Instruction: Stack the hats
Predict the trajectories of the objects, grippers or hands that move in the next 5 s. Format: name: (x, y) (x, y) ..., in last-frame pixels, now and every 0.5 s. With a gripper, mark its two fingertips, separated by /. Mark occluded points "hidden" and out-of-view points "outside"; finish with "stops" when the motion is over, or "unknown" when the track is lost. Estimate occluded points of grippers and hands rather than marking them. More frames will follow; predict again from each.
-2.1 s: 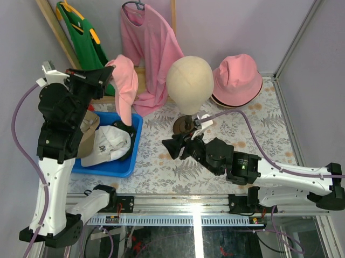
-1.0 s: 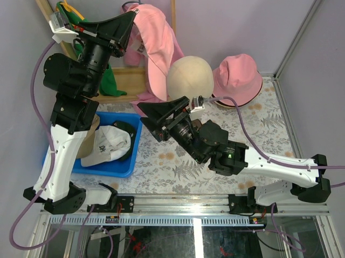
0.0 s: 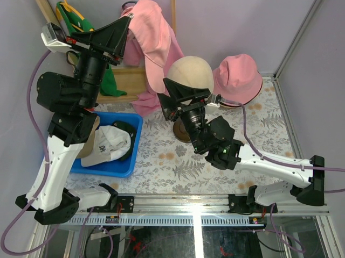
pink baseball cap: (151, 40) (140, 43) (138, 42) (154, 33) (173, 39) (179, 56) (196, 60) (199, 60) (197, 68) (195, 74) (200, 76)
left gripper: (130, 17)/(130, 19) (128, 16)/(128, 18) (133, 16)/(132, 19) (146, 22)/(146, 24) (153, 49)/(152, 52) (160, 75)/(159, 78) (161, 89)/(160, 91) (171, 98)/(170, 101) (176, 103)/(176, 105) (181, 106)/(180, 108) (181, 104)/(180, 106)
right gripper: (163, 78)/(157, 94) (166, 64)/(160, 76) (169, 52)/(164, 64) (177, 46)/(176, 57) (193, 47)/(196, 55) (200, 58)/(202, 62) (219, 58)/(222, 64) (222, 60)/(225, 66) (218, 68)/(222, 74) (216, 76)/(219, 82) (219, 84)/(222, 90)

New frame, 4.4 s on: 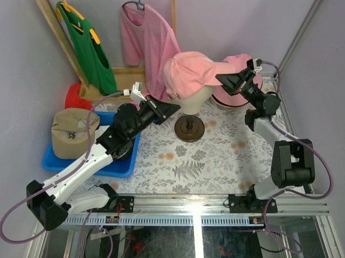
pink baseball cap: (194, 74) (199, 76) (205, 78) (202, 76) (201, 75) (205, 75) (207, 74) (203, 76) (204, 75) stops
mannequin head on stand: (190, 94) (193, 94) (195, 94) (194, 92) (194, 92) (196, 91) (198, 91) (195, 91) stops
left gripper: (181, 106)/(180, 108) (181, 104)/(180, 107) (181, 103)/(181, 105) (179, 96)/(179, 98) (178, 93)/(178, 95) (181, 93)/(180, 95) (181, 92)/(180, 95) (165, 83)/(163, 91) (171, 81)/(171, 90) (171, 77)/(171, 83) (171, 72)/(170, 76)
right gripper: (216, 75)/(219, 81) (218, 83)/(222, 89) (221, 91)/(224, 98) (213, 91)/(216, 97) (208, 90)/(210, 94) (212, 88)/(213, 91) (218, 88)/(218, 91) (216, 90)/(216, 92) (217, 88)/(217, 91) stops

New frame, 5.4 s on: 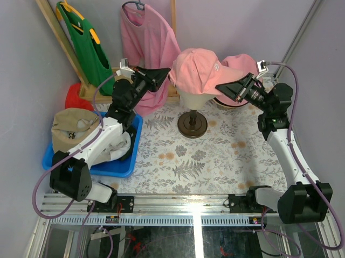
pink baseball cap: (203, 71) (205, 66) (205, 60) (207, 54) (207, 54) (205, 58) (204, 66) (205, 70) (208, 72) stops
left gripper: (170, 68)/(170, 70) (172, 59)/(171, 61) (172, 54)/(171, 56) (172, 53)/(171, 55) (170, 60)/(170, 62) (168, 72)/(167, 74) (170, 81)/(169, 83) (173, 86)/(172, 89) (177, 86)/(176, 88) (180, 81)/(179, 83) (179, 80)/(178, 83)
right gripper: (216, 85)/(216, 88) (218, 77)/(218, 80) (220, 71)/(220, 74) (224, 65)/(224, 68) (226, 64)/(227, 67) (225, 66)/(226, 68) (224, 73)/(225, 76) (225, 78)/(226, 81) (226, 83)/(226, 85) (226, 86)/(226, 89) (226, 85)/(226, 90)

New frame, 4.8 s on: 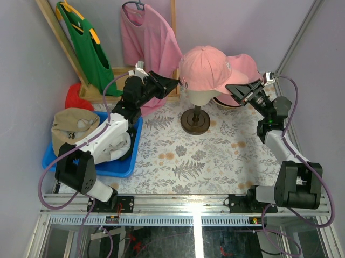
white baseball cap: (107, 145) (107, 145) (107, 145) (107, 145) (107, 145) (107, 145) (107, 145) (107, 145) (107, 145) (108, 143) (109, 135)
tan baseball cap: (75, 133) (75, 133) (75, 133) (75, 133) (75, 133) (75, 133) (75, 133) (75, 133) (75, 133) (75, 137) (79, 146)
left gripper: (180, 80)/(179, 82) (178, 79)/(176, 85) (176, 76)/(172, 84) (164, 75)/(159, 87) (145, 84)/(139, 99) (128, 94)/(122, 109) (125, 105)/(116, 119) (120, 128)/(111, 139) (122, 142)/(115, 150) (123, 143)/(119, 148) (117, 129)/(116, 131)
right gripper: (225, 85)/(226, 88) (227, 85)/(226, 95) (229, 89)/(231, 99) (231, 93)/(237, 104) (235, 90)/(241, 101) (242, 79)/(238, 86) (246, 84)/(240, 90) (243, 86)/(248, 95) (243, 90)/(250, 100) (242, 90)/(250, 101) (241, 87)/(251, 99)

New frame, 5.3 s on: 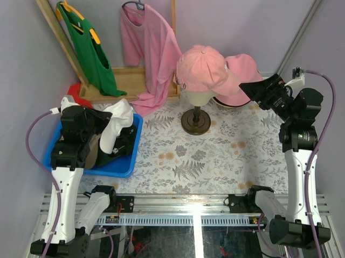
white baseball cap: (115, 124) (117, 109) (125, 55) (148, 46) (143, 39) (143, 34) (145, 36) (132, 43) (136, 44) (146, 43) (156, 42)
left gripper: (112, 113)/(111, 116) (109, 92)/(108, 95) (120, 41)/(120, 45) (140, 25)/(141, 30) (133, 16)/(135, 22) (130, 12)/(134, 18) (130, 20)/(135, 25) (116, 34)/(121, 39) (118, 43)/(123, 48) (126, 51)/(130, 54) (134, 58)/(137, 60)
right gripper: (239, 85)/(250, 99) (235, 88)/(245, 103) (221, 52)/(222, 61) (163, 56)/(169, 68) (147, 69)/(153, 81) (136, 75)/(141, 88) (137, 70)/(138, 84) (141, 69)/(144, 82) (150, 64)/(153, 75) (161, 59)/(163, 66) (172, 53)/(173, 57)

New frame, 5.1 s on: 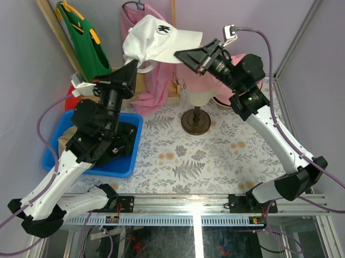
white baseball cap: (158, 41) (171, 44) (181, 47) (192, 50) (211, 44) (222, 42) (211, 49) (205, 55) (211, 59) (212, 63) (211, 65)
left gripper: (135, 60)/(138, 61) (149, 60)/(151, 62) (161, 61)/(161, 63) (173, 61)/(172, 64) (166, 56)/(165, 60) (161, 53)/(160, 56) (163, 52)/(161, 56) (167, 52)/(165, 55) (174, 52)/(173, 55) (180, 52)/(178, 55) (181, 49)/(179, 53)
right gripper: (175, 52)/(175, 55) (188, 55)/(188, 58) (199, 58)/(199, 61) (210, 62)/(210, 64) (230, 59)/(232, 65) (242, 59)/(245, 68) (231, 65)/(235, 73) (224, 72)/(228, 79) (226, 79)/(230, 87) (224, 86)/(228, 93) (222, 89)/(226, 97)

